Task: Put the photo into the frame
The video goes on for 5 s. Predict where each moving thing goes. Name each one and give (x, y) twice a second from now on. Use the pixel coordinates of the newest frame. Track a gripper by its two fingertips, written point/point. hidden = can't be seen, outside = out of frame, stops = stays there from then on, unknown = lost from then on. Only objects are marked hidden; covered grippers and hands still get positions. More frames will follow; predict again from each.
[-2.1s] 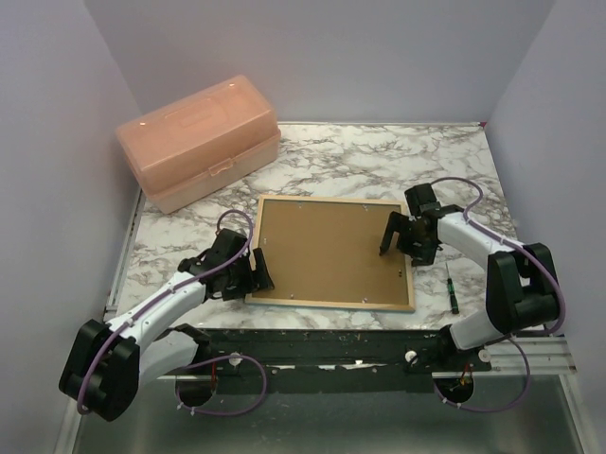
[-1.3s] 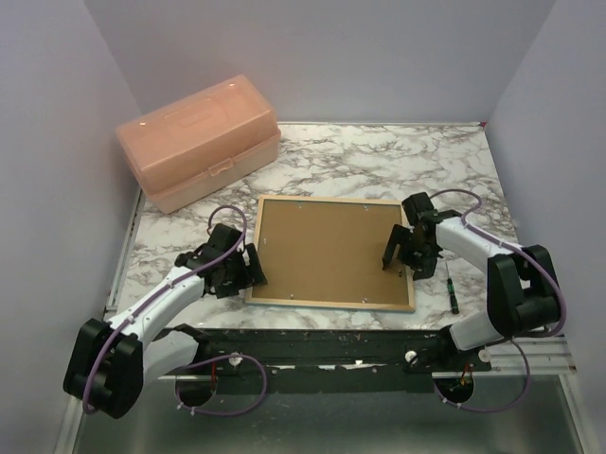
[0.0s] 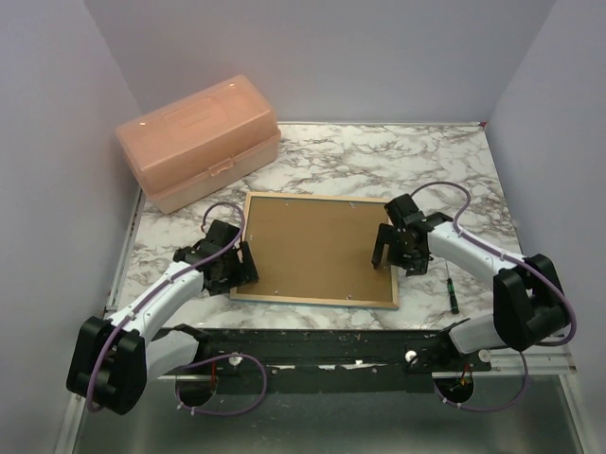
blue wooden picture frame with photo: (316, 249) (323, 250) (331, 256) (337, 269) (338, 271) (338, 271) (337, 271) (336, 271) (336, 271) (333, 271) (328, 268)
robot's left gripper: (230, 288)/(256, 279) (236, 281)/(262, 273) (251, 291)/(277, 286) (258, 315)/(285, 311) (251, 306)/(282, 301) (242, 280)/(272, 272) (251, 266)/(272, 262) (260, 260)/(264, 259) (257, 262)/(263, 261) (246, 282)/(269, 277) (250, 288)/(271, 281)
robot's right gripper: (378, 265)/(408, 273) (371, 262)/(399, 273) (384, 264)/(413, 276) (394, 271)/(423, 286) (394, 270)/(422, 287) (393, 269)/(422, 286) (392, 269)/(421, 286) (392, 270)/(421, 286) (392, 271)/(421, 286) (389, 270)/(418, 286) (383, 275)/(412, 291)

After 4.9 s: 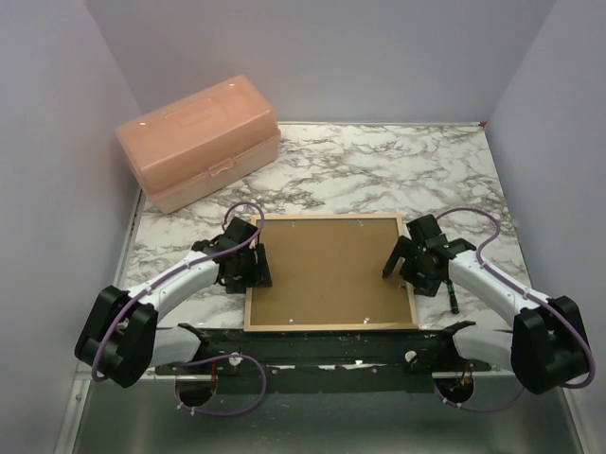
blue wooden picture frame with photo: (329, 271) (324, 256) (317, 250) (315, 248) (312, 247) (309, 246) (309, 242) (305, 235) (298, 239) stops
robot's left gripper: (250, 290)/(271, 283) (245, 263)/(265, 255) (223, 253)/(253, 241) (242, 259)/(269, 251) (272, 263)/(295, 263) (277, 267)/(300, 273) (281, 264)/(309, 278) (284, 270)/(312, 293) (303, 278)/(324, 308) stops
robot's right gripper: (384, 275)/(413, 291) (374, 267)/(402, 281) (373, 259)/(401, 274) (369, 275)/(396, 289) (368, 280)/(396, 293) (379, 296)/(393, 304) (383, 297)/(384, 297) (385, 286)/(386, 286) (381, 274)/(381, 274) (369, 280)/(389, 289) (363, 289)/(370, 291)

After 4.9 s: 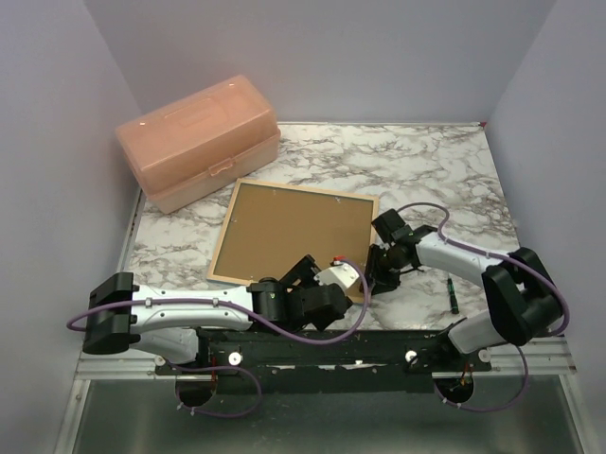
blue wooden picture frame with photo: (298, 239) (297, 238) (298, 231) (299, 228) (299, 228) (300, 239) (300, 239) (297, 240) (294, 241) (289, 243) (282, 244)
robot's left gripper: (301, 278)/(326, 305) (297, 278)/(321, 307) (301, 283)/(320, 314) (299, 276)/(312, 293) (297, 273)/(298, 274) (296, 267)/(299, 271) (291, 269)/(316, 292) (291, 269)/(318, 293) (296, 274)/(319, 304) (302, 282)/(320, 313) (303, 277)/(312, 290)
robot's right gripper: (362, 288)/(373, 291) (367, 288)/(369, 288) (371, 272)/(373, 273) (372, 272)/(375, 273) (365, 269)/(374, 272) (354, 263)/(378, 270) (359, 288)/(376, 292) (365, 290)/(366, 291) (367, 280)/(370, 281) stops

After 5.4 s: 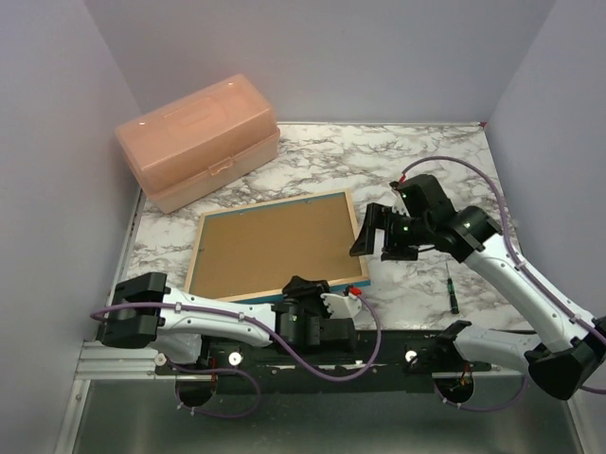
blue wooden picture frame with photo: (276, 246) (270, 246) (265, 248) (265, 248) (266, 246) (266, 239) (265, 233) (265, 229) (270, 234) (275, 242) (279, 249)
robot's left gripper: (296, 278)/(300, 286) (286, 277)/(291, 286) (279, 281)/(284, 291) (275, 280)/(280, 291) (279, 280)/(284, 291) (284, 265)/(305, 301) (295, 248)/(324, 286) (304, 259)/(333, 293) (311, 278)/(342, 300) (278, 295)/(311, 296) (260, 307)/(295, 303)
robot's right gripper: (352, 252)/(381, 256) (359, 236)/(382, 220) (360, 270)/(370, 227) (351, 282)/(348, 243) (334, 280)/(330, 259) (334, 274)/(332, 264) (335, 272)/(333, 262) (326, 245)/(328, 237) (337, 252)/(341, 250) (342, 261)/(347, 264) (346, 271)/(366, 277)

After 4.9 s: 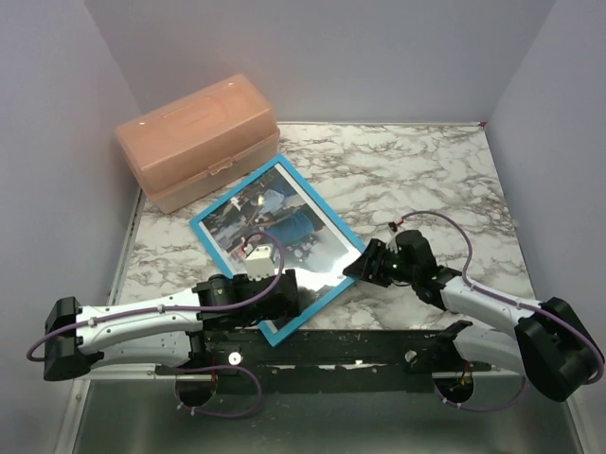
blue wooden picture frame with photo: (278, 248) (281, 251) (283, 251) (285, 251) (306, 242) (328, 233) (334, 239) (337, 248) stops
robot's left gripper: (264, 305)/(299, 302) (251, 305)/(285, 298) (240, 309)/(268, 295) (251, 298)/(279, 286) (257, 283)/(288, 277) (268, 238)/(299, 239) (293, 205)/(324, 208) (278, 203)/(309, 207) (262, 245)/(294, 246) (264, 299)/(293, 292) (272, 294)/(297, 283)
robot's right gripper: (346, 270)/(358, 275) (351, 268)/(376, 274) (348, 248)/(378, 253) (342, 248)/(369, 253) (351, 271)/(379, 275) (343, 296)/(373, 295) (307, 336)/(335, 334) (299, 315)/(325, 312) (319, 259)/(347, 261) (376, 206)/(402, 219) (389, 203)/(415, 215)

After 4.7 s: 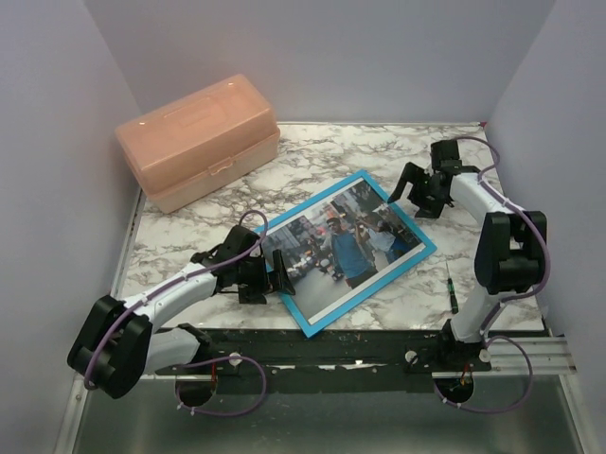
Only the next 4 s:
blue wooden picture frame with photo: (338, 251) (338, 251) (345, 243) stops
robot's left gripper: (267, 300)/(294, 291) (275, 289)/(299, 277) (273, 268)/(297, 255) (268, 241)/(294, 231) (260, 247)/(288, 237) (238, 228)/(268, 219) (216, 224)/(248, 220) (193, 221)/(226, 218) (175, 211)/(209, 204)
robot's right gripper: (389, 201)/(415, 215) (388, 211)/(413, 223) (394, 222)/(420, 233) (396, 236)/(422, 250) (396, 237)/(422, 252) (407, 228)/(434, 244) (414, 214)/(442, 224) (418, 223)/(447, 230) (416, 213)/(445, 219)

